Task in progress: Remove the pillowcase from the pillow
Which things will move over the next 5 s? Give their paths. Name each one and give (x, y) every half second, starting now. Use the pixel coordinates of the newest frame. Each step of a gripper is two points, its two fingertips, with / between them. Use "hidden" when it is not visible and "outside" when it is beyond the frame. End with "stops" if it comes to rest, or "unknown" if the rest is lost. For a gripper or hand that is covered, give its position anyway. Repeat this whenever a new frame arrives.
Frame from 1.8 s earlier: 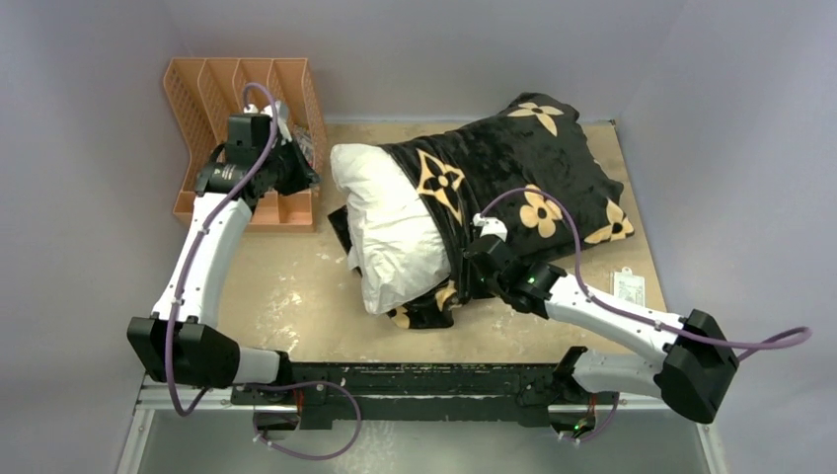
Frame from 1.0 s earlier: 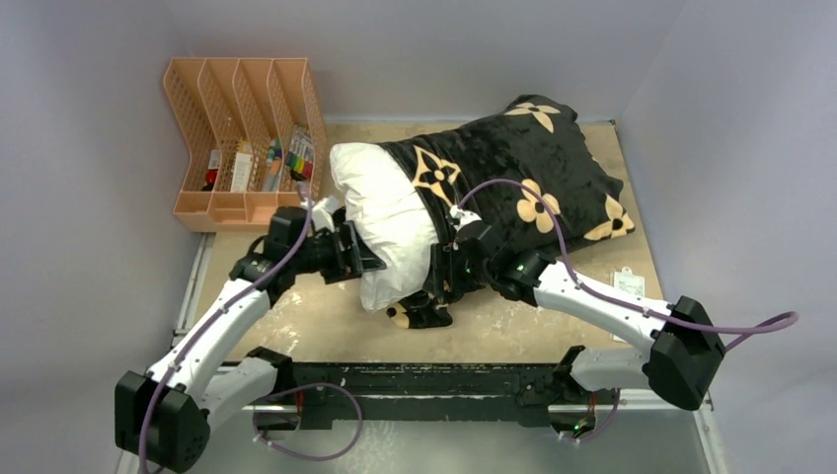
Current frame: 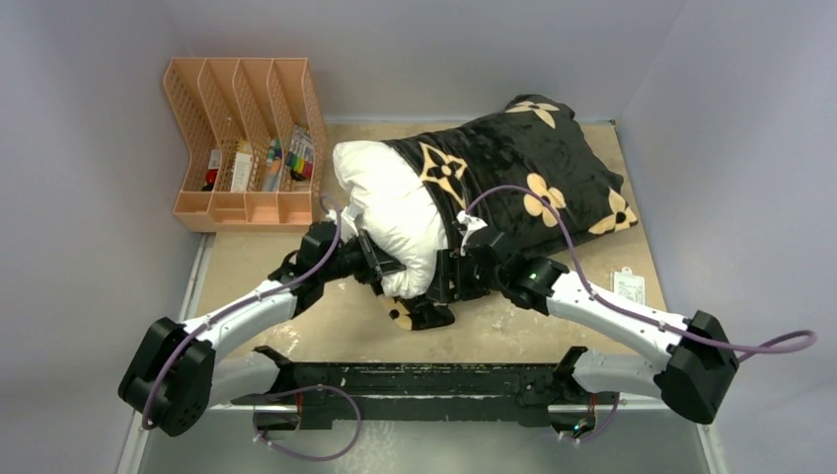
white pillow: (473, 196) (475, 183) (475, 166) (469, 155) (463, 154) (456, 154) (465, 154) (477, 153) (481, 151) (487, 154) (488, 159)
black floral pillowcase: (513, 191) (519, 181) (523, 172) (513, 166) (505, 169) (499, 170) (512, 167) (534, 166) (545, 163) stops
robot's left gripper: (405, 265)/(405, 265) (411, 223)/(412, 223) (412, 203)/(413, 202) (389, 168)/(390, 167) (367, 164)/(368, 163) (355, 161)/(357, 160) (391, 168)/(392, 167) (414, 180)/(416, 180) (420, 170)/(421, 170) (418, 176)/(419, 176) (413, 169)/(415, 168)
robot's right gripper: (427, 294)/(451, 290) (438, 284)/(464, 281) (404, 255)/(423, 243) (449, 231)/(449, 231) (467, 250)/(467, 250) (439, 260)/(456, 254) (381, 257)/(401, 247) (387, 213)/(410, 212) (402, 190)/(418, 194) (426, 203)/(426, 203) (464, 240)/(464, 240)

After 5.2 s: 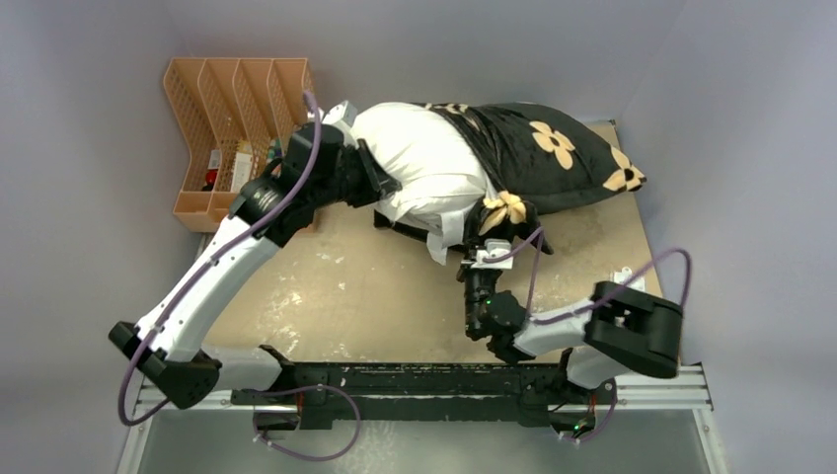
white pillow: (484, 162) (465, 184) (452, 206) (442, 213) (438, 214) (438, 220) (444, 240) (448, 255) (447, 264) (442, 261) (441, 256)
black floral pillowcase: (538, 162) (515, 181) (498, 196) (502, 203) (504, 206) (499, 210) (509, 216) stops
robot's left gripper: (396, 182)/(398, 181) (376, 219)/(378, 219) (356, 274)/(358, 274) (346, 281)/(348, 280) (344, 283)/(346, 282) (297, 258)/(325, 239) (311, 189)/(346, 175) (349, 210)/(350, 209) (346, 226)/(348, 225) (335, 229)/(337, 228) (324, 226)/(326, 225)
robot's right gripper: (471, 235)/(471, 235) (428, 271)/(451, 259) (434, 217)/(465, 208) (435, 208)/(435, 208) (448, 195)/(465, 187) (419, 159)/(431, 156) (448, 213)/(448, 213) (424, 195)/(448, 187) (391, 204)/(409, 193) (435, 159)/(435, 159) (437, 155)/(464, 147)

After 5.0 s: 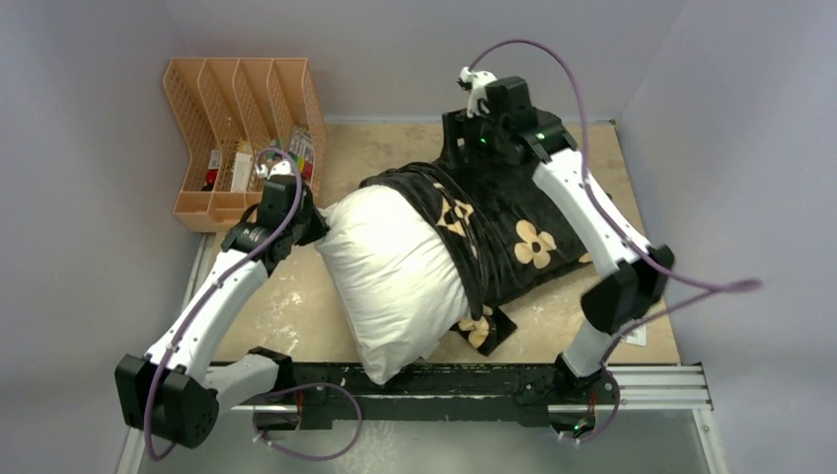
white pillow: (441, 255) (430, 244) (423, 238) (422, 242) (424, 251) (424, 255) (425, 255) (426, 255) (427, 254) (417, 234) (413, 223)
black floral pillowcase: (505, 217) (508, 217) (505, 218) (496, 218) (493, 215) (493, 217) (493, 219) (495, 219) (497, 220) (482, 205) (479, 198)
robot's left gripper: (324, 225)/(327, 224) (318, 201)/(320, 200) (304, 198)/(306, 197) (301, 214)/(303, 213) (276, 193)/(300, 179) (349, 204)/(375, 209) (369, 217)/(370, 217) (365, 227)/(367, 227) (362, 216)/(363, 216) (341, 188)/(342, 188) (300, 168)/(331, 163)
robot's right gripper: (440, 157)/(468, 148) (441, 199)/(447, 197) (462, 177)/(468, 175) (423, 139)/(450, 134) (433, 176)/(434, 176) (436, 179)/(436, 179) (413, 168)/(435, 158) (402, 189)/(402, 189) (447, 155)/(447, 155) (464, 184)/(489, 175) (442, 232)/(454, 229)

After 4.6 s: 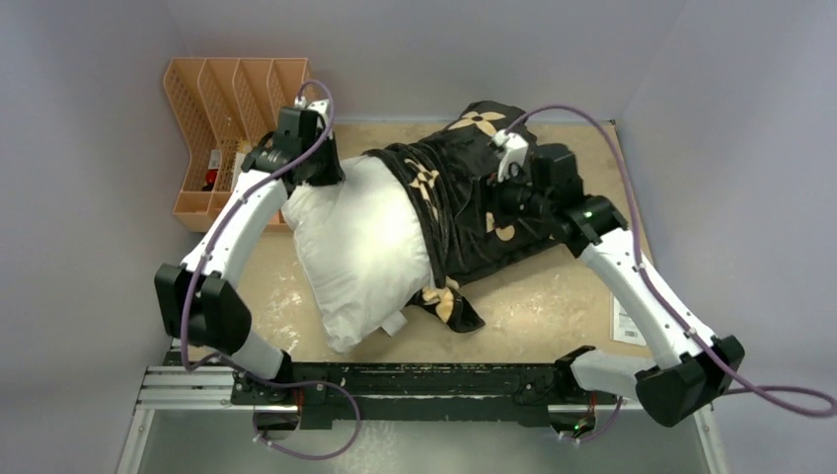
white pillow: (413, 227) (413, 221) (411, 219) (412, 216) (406, 210) (405, 208) (405, 206) (398, 210) (391, 217) (393, 222) (398, 228)
black floral pillowcase: (477, 200) (479, 197) (480, 196) (480, 193) (479, 195) (480, 193) (481, 190) (472, 197) (465, 205) (467, 211) (472, 223)
robot's left gripper: (341, 176)/(342, 175) (276, 179)/(310, 170) (295, 269)/(326, 252) (347, 268)/(348, 267) (316, 243)/(317, 243) (312, 240)/(313, 239) (313, 236)/(315, 235) (303, 230)/(305, 229) (293, 245)/(294, 244) (290, 250)/(292, 249) (288, 254)/(289, 253)
robot's right gripper: (455, 218)/(477, 208) (446, 228)/(448, 227) (451, 220)/(451, 220) (458, 218)/(458, 218) (470, 214)/(482, 211) (452, 257)/(473, 256) (480, 235)/(480, 235) (495, 234)/(510, 234) (478, 190)/(507, 187) (523, 201)/(523, 201) (538, 208)/(550, 209)

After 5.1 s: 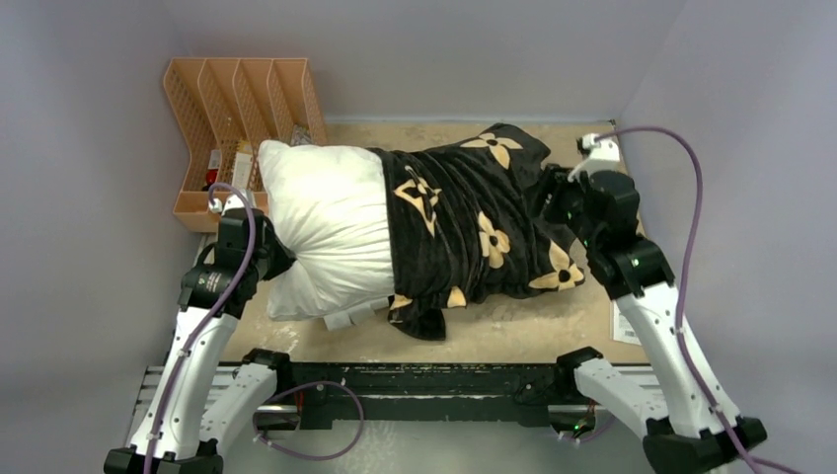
white pillow: (399, 229) (401, 232) (405, 241) (407, 256) (408, 269) stops
black floral pillowcase: (473, 227) (473, 229) (475, 238) (469, 246) (464, 253) (464, 254) (463, 256) (466, 257) (470, 260) stops
robot's left gripper: (288, 253)/(290, 252) (263, 241)/(293, 225) (341, 173)/(373, 168) (351, 215)/(353, 215) (352, 227)/(353, 227) stops
robot's right gripper: (523, 189)/(548, 191) (480, 177)/(487, 176) (490, 207)/(492, 206) (475, 154)/(501, 152) (475, 170)/(475, 170) (521, 155)/(530, 156) (436, 174)/(461, 167) (479, 167)/(479, 167) (466, 153)/(491, 150) (447, 180)/(459, 177) (479, 168)/(479, 168)

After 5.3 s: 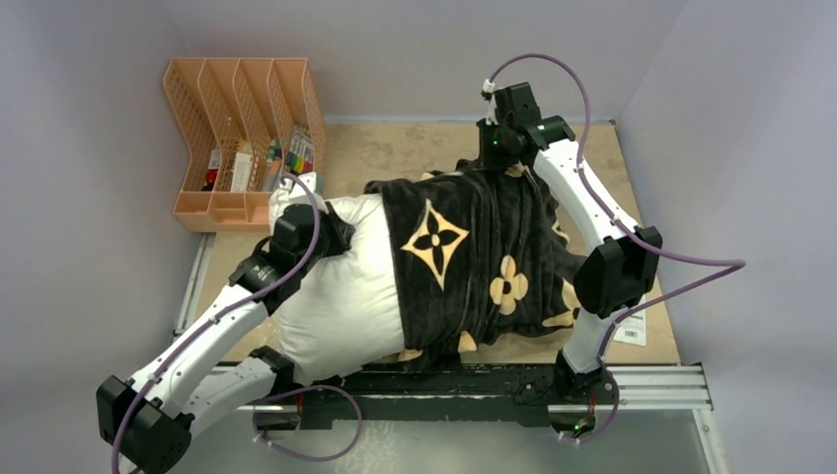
white pillow: (413, 272) (404, 248) (402, 247) (402, 245) (402, 242) (400, 239) stops
black floral pillowcase: (476, 261) (472, 245) (470, 245) (468, 238) (467, 234) (462, 232) (458, 223) (456, 225) (456, 225) (458, 226) (462, 230)
robot's left gripper: (349, 228)/(351, 228) (341, 183)/(342, 182) (310, 189)/(340, 182) (308, 267)/(339, 259) (341, 255)/(343, 255) (338, 248)/(339, 248) (327, 237)/(329, 236) (324, 236)/(326, 235) (324, 236)/(326, 236) (324, 237)/(326, 236) (314, 239)/(316, 238)
robot's right gripper: (480, 165)/(483, 165) (493, 199)/(520, 196) (481, 249)/(482, 249) (473, 237)/(473, 237) (471, 236)/(493, 232) (461, 291)/(480, 289) (523, 253)/(523, 253) (529, 243)/(553, 247) (547, 235)/(579, 248) (573, 240)/(573, 240) (611, 215)/(614, 217)

